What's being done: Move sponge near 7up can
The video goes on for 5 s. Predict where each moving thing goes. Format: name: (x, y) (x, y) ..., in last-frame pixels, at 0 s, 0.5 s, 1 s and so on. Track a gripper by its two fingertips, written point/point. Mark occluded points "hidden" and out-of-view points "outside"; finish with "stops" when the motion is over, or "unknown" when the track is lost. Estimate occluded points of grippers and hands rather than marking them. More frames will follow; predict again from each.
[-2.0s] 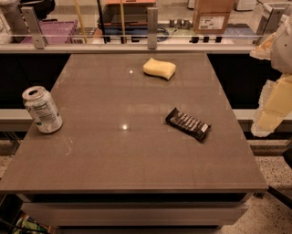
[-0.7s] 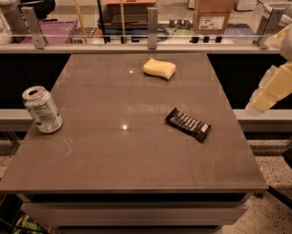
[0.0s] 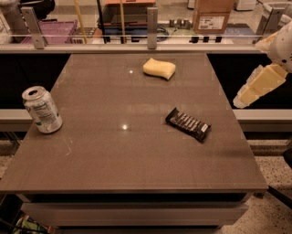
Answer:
robot gripper with yellow fingers: (237, 104)/(256, 45) (228, 103)/(250, 49) (218, 100)/(243, 48) (217, 98)/(242, 46) (212, 92)/(238, 44) (204, 86)/(230, 44) (195, 80)/(218, 42) (186, 78)/(208, 43) (178, 78)/(200, 43) (171, 79)/(191, 46) (167, 81)/(184, 51)

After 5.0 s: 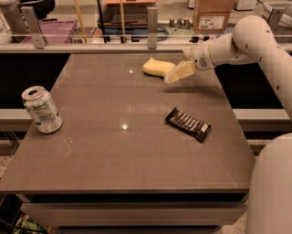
robot gripper with yellow fingers: (167, 81)/(184, 51) (165, 82)/(180, 54) (164, 82)/(179, 54) (158, 79)/(180, 51) (153, 78)/(178, 51) (151, 79)/(177, 52) (153, 78)/(178, 52) (158, 76)/(181, 49) (159, 77)/(180, 50) (159, 79)/(177, 53) (158, 77)/(170, 58)

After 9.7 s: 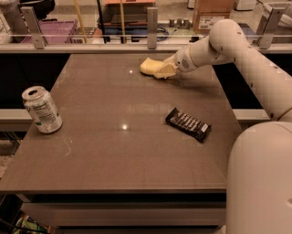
yellow sponge: (156, 69) (155, 68) (154, 68) (154, 68) (153, 66) (148, 66) (137, 75) (126, 87) (114, 100) (102, 110) (92, 120)
robot gripper with yellow fingers: (156, 75)/(162, 62) (155, 75)/(161, 62) (154, 75)/(160, 61) (154, 75)/(160, 61) (154, 74)/(159, 58) (150, 74)/(155, 57) (139, 83)/(144, 65) (128, 96)/(133, 78) (115, 110)/(121, 90) (103, 120)/(110, 100) (93, 130)/(100, 110)

